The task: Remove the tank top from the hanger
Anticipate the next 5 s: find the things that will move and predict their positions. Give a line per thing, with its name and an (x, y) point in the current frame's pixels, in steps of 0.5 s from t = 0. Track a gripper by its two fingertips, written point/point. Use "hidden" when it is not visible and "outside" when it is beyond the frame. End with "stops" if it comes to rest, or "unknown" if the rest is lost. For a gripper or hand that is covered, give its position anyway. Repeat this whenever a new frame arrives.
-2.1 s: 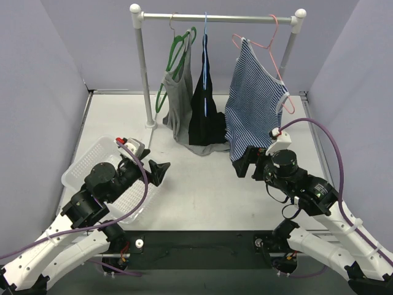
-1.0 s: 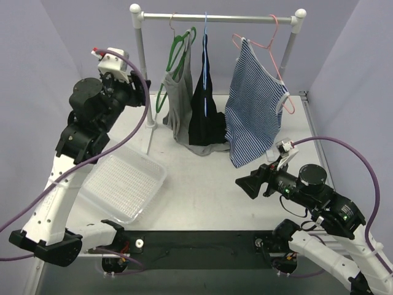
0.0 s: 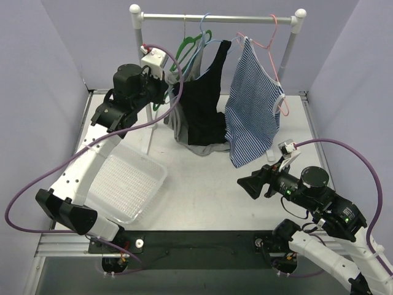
gray tank top: (186, 112) (180, 121) (175, 131) (173, 144) (173, 155) (173, 158) (173, 156) (173, 150) (173, 151) (174, 152) (178, 161)
green hanger: (182, 63) (176, 81) (170, 99) (169, 122) (171, 139) (174, 143) (174, 138) (172, 130) (174, 130) (182, 133) (208, 145)
black tank top: (204, 103) (203, 109) (202, 114) (203, 117) (206, 116) (207, 114) (206, 114) (205, 114) (206, 113) (204, 113) (203, 116)
blue wire hanger: (201, 60) (203, 62) (205, 65) (207, 66) (209, 66) stops
robot's left gripper: (166, 85)/(166, 85) (155, 80)/(156, 81) (138, 116)/(139, 116) (144, 154)/(144, 154) (146, 164)/(146, 164) (147, 169)/(147, 169) (119, 161)/(137, 175) (131, 157)/(147, 165) (146, 148)/(160, 154) (153, 150)/(153, 150) (144, 158)/(144, 158)
robot's right gripper: (239, 180)/(251, 173) (237, 177)/(249, 172) (222, 145)/(232, 140) (183, 120)/(193, 112) (160, 119)/(171, 110) (161, 115)/(161, 115) (173, 102)/(173, 102) (176, 93)/(177, 93) (176, 97)/(176, 97) (186, 99)/(186, 99) (213, 116)/(213, 116)

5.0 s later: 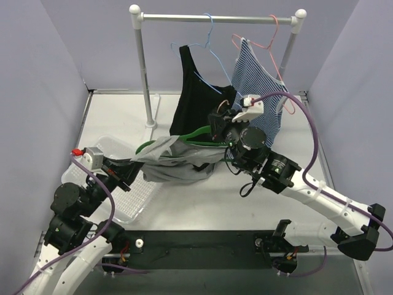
gray tank top: (178, 161) (184, 168) (187, 170) (191, 173) (192, 176) (192, 175) (193, 170) (201, 180) (208, 187) (212, 185) (213, 186)
green hanger: (207, 144) (226, 160) (234, 166) (239, 175) (240, 177) (235, 162) (239, 166) (225, 154) (212, 141) (201, 130) (192, 128)
robot's left gripper: (144, 158)/(144, 158) (140, 156)/(140, 156) (146, 153)/(146, 153) (155, 156)/(155, 156) (157, 157)/(157, 157) (166, 168)/(166, 168) (156, 149)/(156, 149) (166, 159)/(166, 159) (169, 162)/(179, 171) (201, 165)/(208, 185) (223, 172)/(228, 190)
robot's right gripper: (211, 115)/(211, 115) (233, 130)/(233, 130) (237, 137)/(238, 137) (242, 153)/(242, 153) (247, 157)/(247, 157) (245, 138)/(246, 138) (267, 149)/(267, 149) (262, 142)/(262, 141) (248, 120)/(249, 120) (238, 107)/(238, 107) (233, 107)/(233, 106)

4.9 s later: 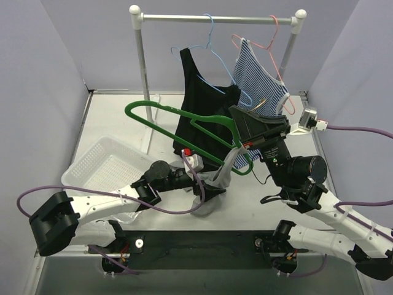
gray tank top: (213, 185) (214, 188) (209, 190) (204, 191) (193, 166) (168, 134) (138, 103) (120, 104) (109, 124) (102, 158) (120, 170)
green hanger: (195, 131) (185, 121) (189, 118) (194, 115) (215, 163) (228, 199) (225, 201) stops
robot's left gripper: (220, 168)/(226, 190) (231, 187)/(231, 187) (228, 190)/(228, 190) (221, 187)/(221, 187) (197, 141)/(197, 142) (154, 92)/(155, 92) (122, 50)/(123, 50) (90, 51)/(91, 51) (73, 63)/(74, 63) (55, 103)/(56, 103) (106, 139)/(107, 139)
robot's right gripper: (233, 107)/(233, 107) (232, 98)/(232, 98) (236, 91)/(235, 90) (253, 86)/(253, 85) (269, 145)/(269, 144) (262, 173)/(262, 172) (245, 177)/(245, 177) (245, 177)/(245, 177) (244, 177)/(244, 177) (247, 177)/(247, 177) (243, 177)/(243, 177)

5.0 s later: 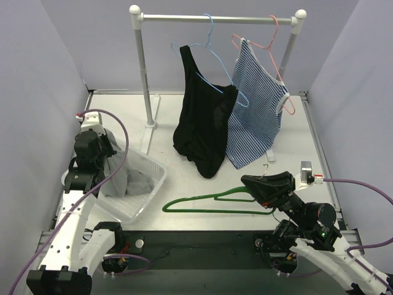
gray tank top: (120, 170) (122, 176) stops
green hanger: (224, 201) (224, 201) (222, 202) (221, 205) (220, 207) (215, 202) (212, 198) (211, 197) (211, 203) (214, 213) (216, 219)
robot's left gripper: (106, 140)/(107, 139) (106, 160)/(110, 157) (90, 170)/(106, 154) (134, 156)/(148, 154) (172, 190)/(176, 200) (177, 200)/(179, 205) (177, 197)/(177, 198) (176, 197)/(176, 197) (175, 206)/(175, 207) (175, 213)/(175, 213) (175, 214)/(175, 214)
robot's right gripper: (243, 177)/(243, 177) (242, 177)/(242, 177) (239, 177)/(239, 177) (230, 178)/(230, 178) (216, 181)/(216, 181) (211, 176)/(211, 176) (211, 168)/(211, 167) (212, 167)/(220, 163) (219, 179)/(232, 164) (231, 208)/(232, 179) (226, 208)/(224, 178)

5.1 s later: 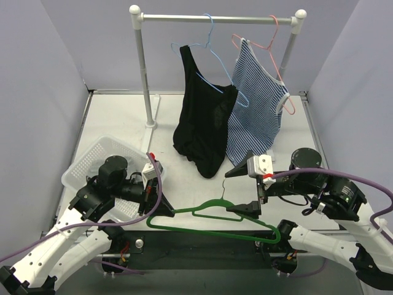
green hanger: (216, 219) (215, 220) (214, 213) (211, 204) (207, 192) (182, 170) (176, 172) (169, 169) (163, 166) (156, 147) (155, 102)
robot's left gripper: (175, 214)/(175, 214) (174, 214)/(174, 214) (174, 208)/(174, 208) (174, 204)/(174, 204) (172, 195)/(172, 195) (156, 181)/(156, 181) (147, 184)/(147, 185) (146, 190)/(146, 190) (143, 190)/(143, 190) (130, 174)/(131, 174) (139, 120)/(140, 120)
robot's right gripper: (226, 208)/(224, 177) (220, 196)/(221, 172) (221, 181)/(224, 169) (222, 174)/(225, 167) (224, 165)/(230, 158) (236, 157)/(245, 150) (195, 146)/(196, 145) (182, 139)/(182, 139) (186, 137)/(186, 137) (214, 149)/(218, 144) (225, 171)/(240, 158)

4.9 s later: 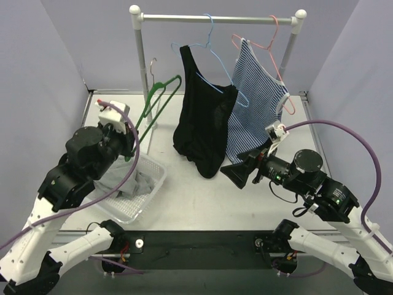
green hanger: (154, 109) (156, 77) (159, 60) (161, 62) (164, 63) (166, 65) (169, 63) stops
black tank top: (204, 117) (203, 118) (204, 117) (204, 117) (204, 117) (204, 117) (204, 116) (206, 110) (210, 115) (219, 143) (218, 166)
blue wire hanger: (211, 64) (210, 65) (211, 64) (211, 64) (211, 64) (212, 64) (215, 62) (218, 55) (223, 64) (237, 113) (229, 154)
robot's left gripper: (136, 131)/(137, 131) (149, 92)/(149, 93) (147, 82)/(147, 82) (132, 93)/(156, 99) (142, 141)/(163, 153) (150, 154)/(167, 167) (147, 153)/(166, 166) (146, 153)/(164, 166) (143, 152)/(162, 165) (146, 153)/(164, 165) (159, 144)/(173, 163)
robot's right gripper: (222, 168)/(237, 155) (236, 177)/(250, 164) (240, 178)/(254, 165) (232, 173)/(249, 161) (228, 114)/(254, 102) (222, 79)/(243, 71) (223, 79)/(225, 78) (220, 67)/(221, 67) (231, 77)/(231, 77) (243, 127)/(244, 127) (240, 171)/(240, 171)

